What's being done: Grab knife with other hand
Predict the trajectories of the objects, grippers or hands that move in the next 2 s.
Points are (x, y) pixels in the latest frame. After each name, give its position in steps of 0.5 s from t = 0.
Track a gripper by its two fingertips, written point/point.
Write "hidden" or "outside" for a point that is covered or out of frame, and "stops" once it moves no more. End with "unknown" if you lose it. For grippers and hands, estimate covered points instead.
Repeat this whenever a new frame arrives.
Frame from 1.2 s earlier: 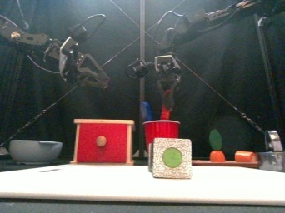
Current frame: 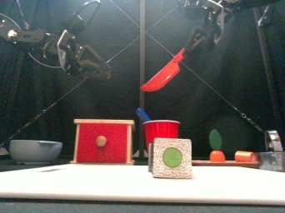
red plastic knife: (169, 68) (165, 75) (162, 82) (161, 85) (159, 88)
left gripper: (110, 70)/(110, 77) (117, 74)/(116, 85) (124, 77)/(122, 94) (128, 86)/(125, 95) (132, 95)/(128, 97)
right gripper: (186, 54)/(183, 51) (187, 63)/(187, 63) (189, 72)/(190, 75) (188, 74)/(189, 78) (187, 76)/(188, 80)

